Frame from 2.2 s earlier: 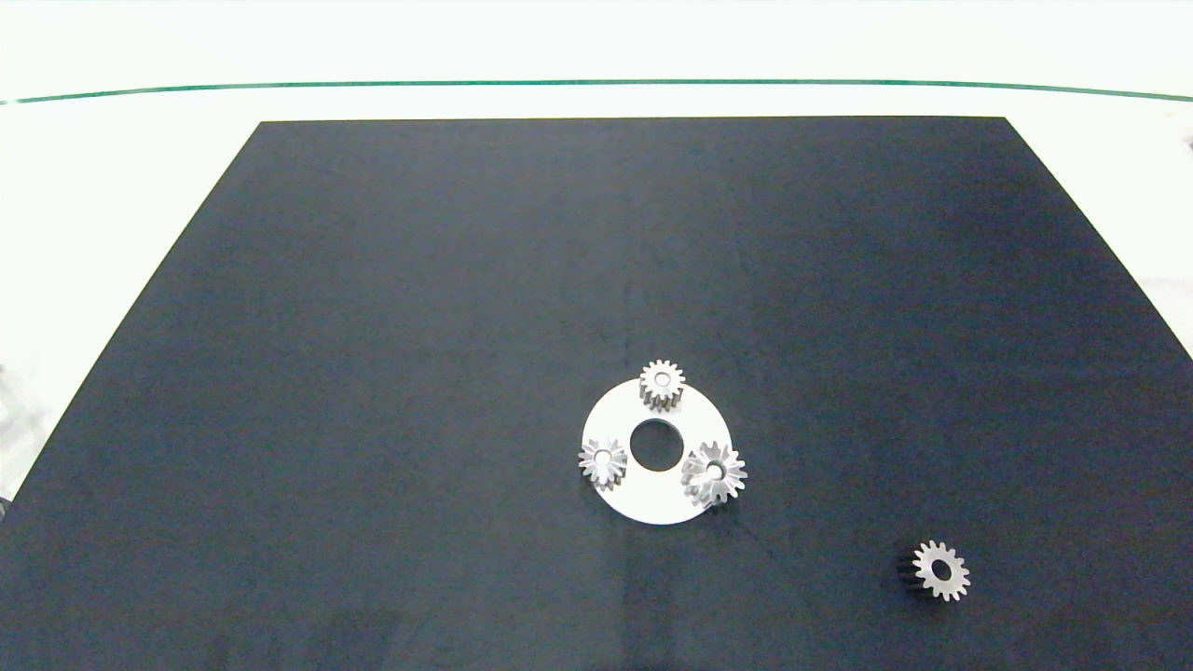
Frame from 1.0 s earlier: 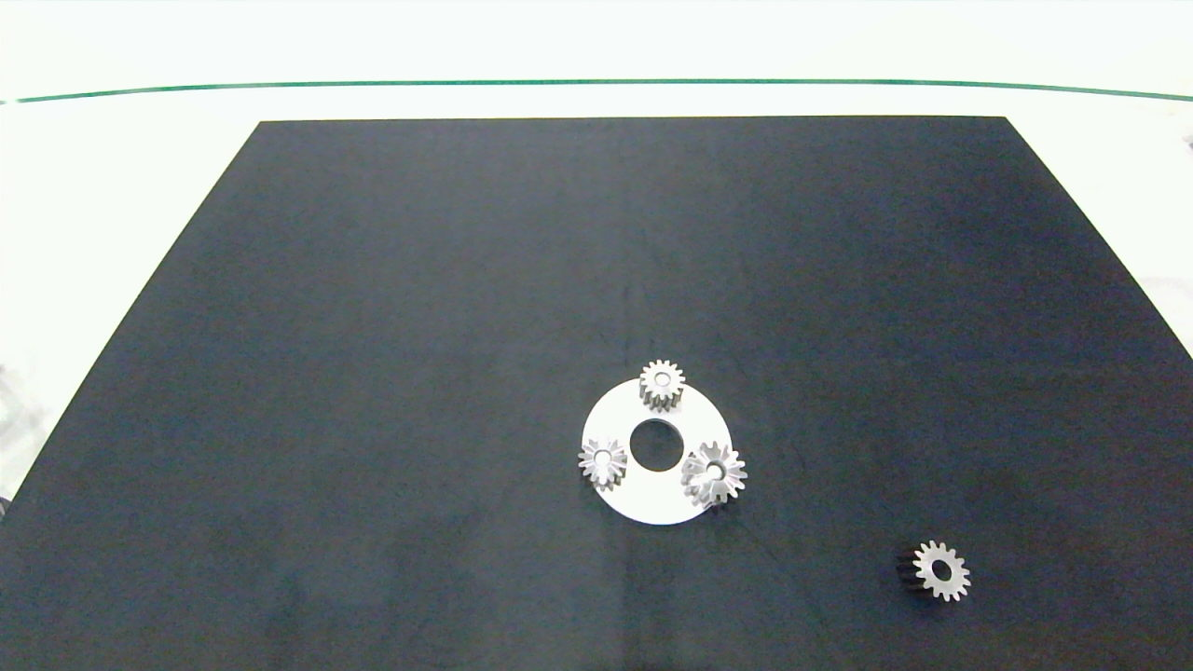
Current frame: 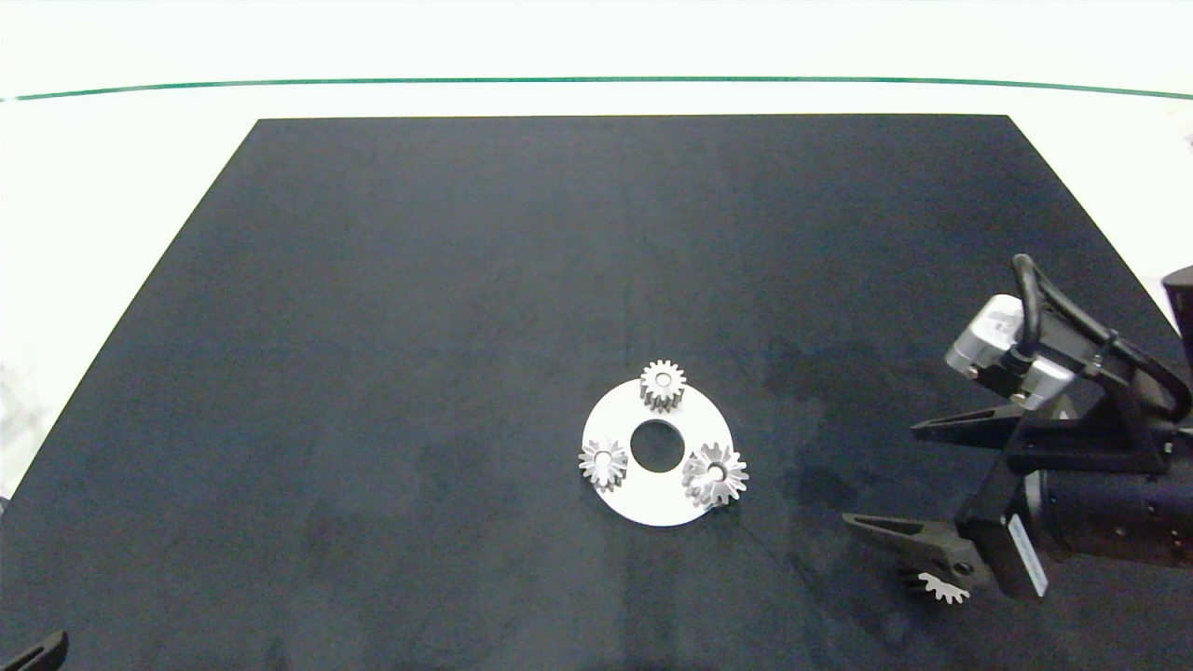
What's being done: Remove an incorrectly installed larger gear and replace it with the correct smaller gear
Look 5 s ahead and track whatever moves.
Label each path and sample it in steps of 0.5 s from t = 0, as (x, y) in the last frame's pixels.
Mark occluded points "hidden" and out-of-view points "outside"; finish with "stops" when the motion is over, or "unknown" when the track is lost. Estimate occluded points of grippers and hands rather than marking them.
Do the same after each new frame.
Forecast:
larger silver gear: (712, 475) (712, 475) (712, 475) (712, 475) (712, 475) (712, 475) (712, 475) (712, 475) (713, 472) (718, 458) (723, 445)
robot's right gripper: (904, 466) (838, 456) (777, 450) (727, 455) (716, 460) (710, 458) (711, 458) (707, 463) (707, 465) (707, 467) (708, 451)

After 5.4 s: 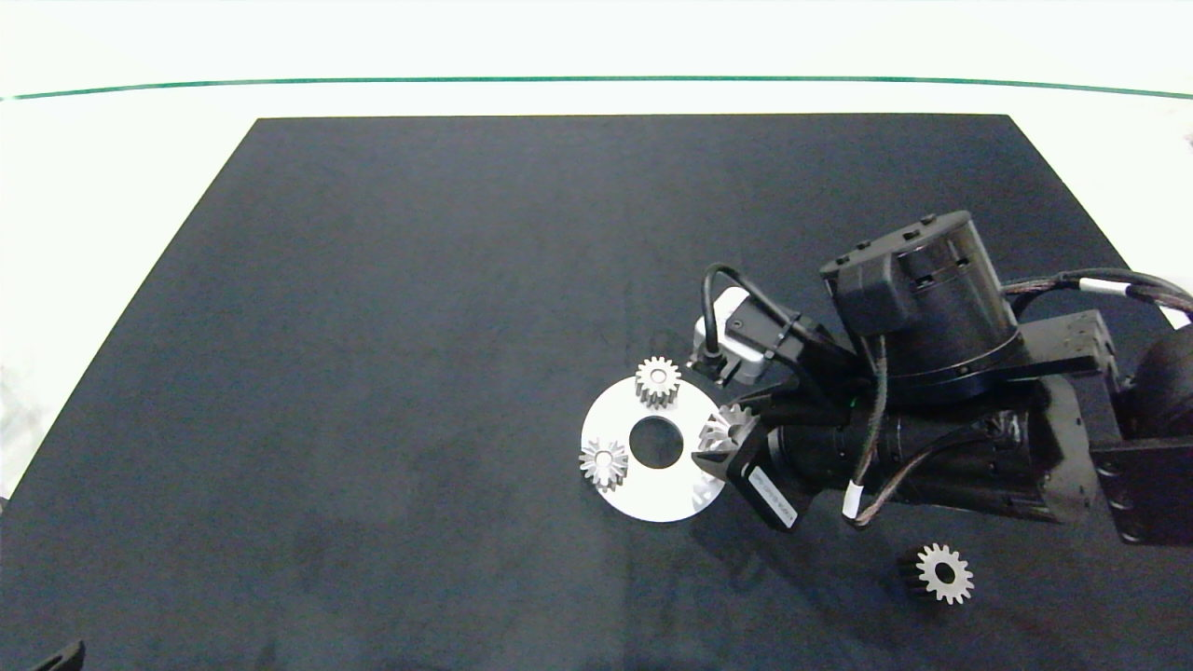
larger silver gear: (727, 434) (825, 389) (892, 397) (918, 403) (920, 412) (923, 420) stops
robot's right gripper: (723, 429) (824, 373) (894, 390) (924, 393) (925, 401) (934, 410) (1014, 445) (1082, 541) (1051, 572) (994, 560) (958, 572)

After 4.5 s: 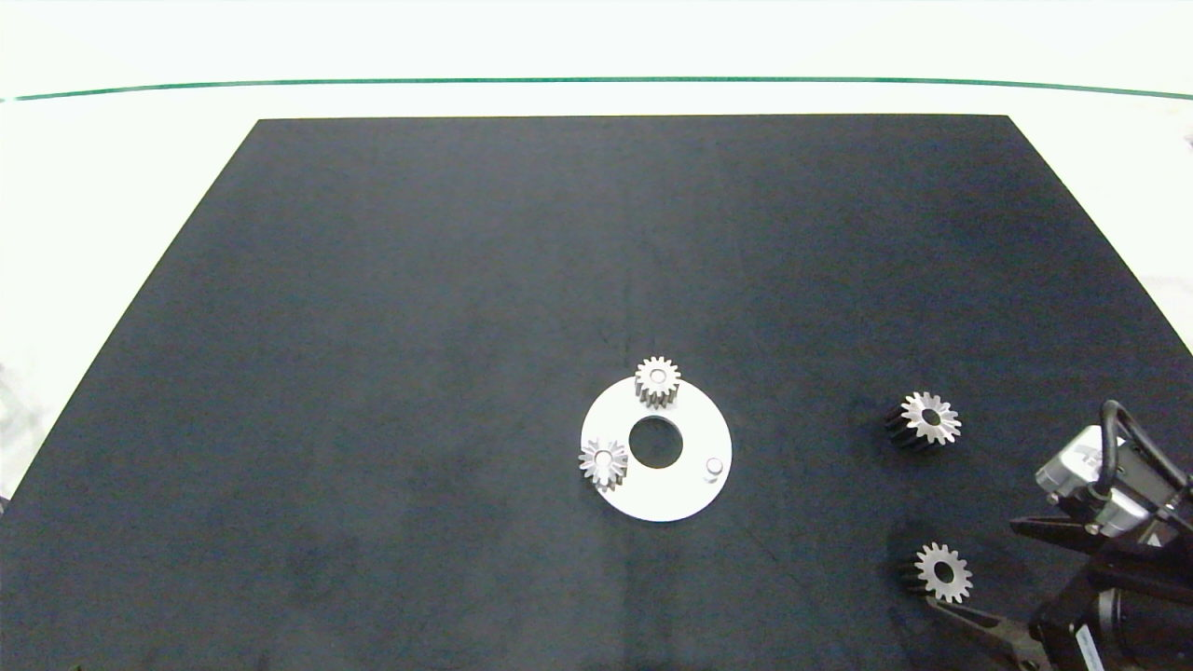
smaller silver gear: (938, 572) (938, 572) (938, 572) (938, 572) (938, 572) (939, 572) (941, 570) (944, 575) (945, 561) (935, 507) (871, 454)
robot's right gripper: (999, 562) (959, 572) (949, 568) (945, 567) (945, 560) (941, 552) (940, 559) (942, 568) (944, 560) (934, 493) (865, 440)

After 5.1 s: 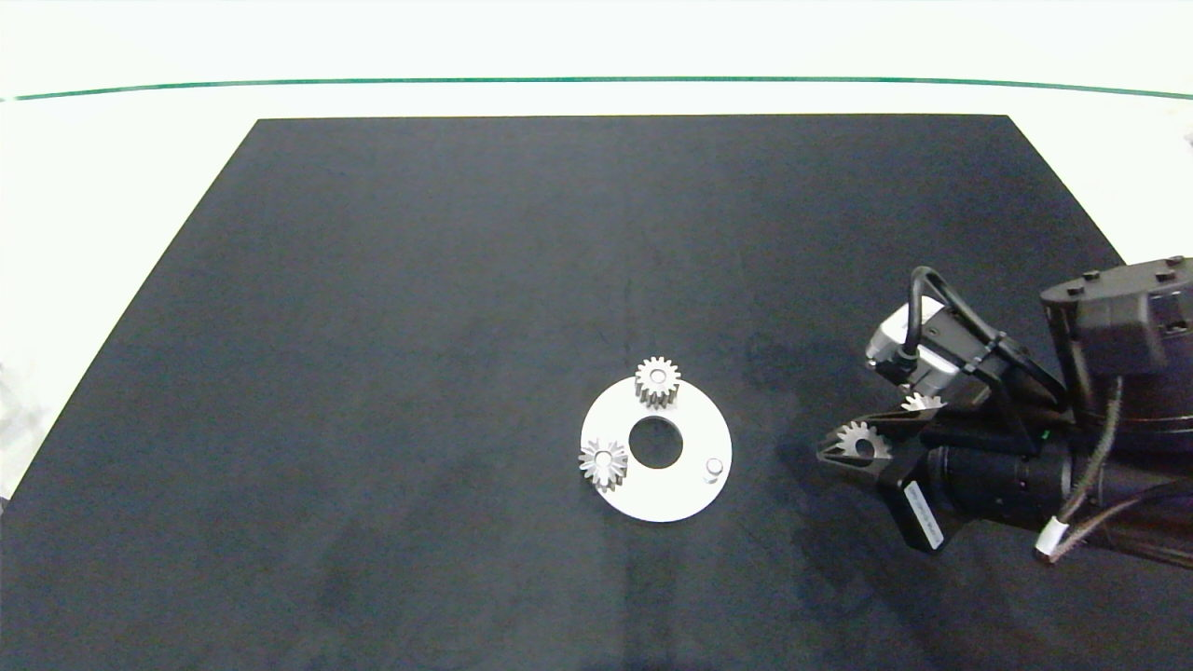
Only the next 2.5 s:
smaller silver gear: (861, 447) (791, 439) (750, 448) (723, 453) (713, 459) (711, 466)
robot's right gripper: (853, 438) (786, 428) (749, 439) (724, 438) (709, 451) (710, 454)

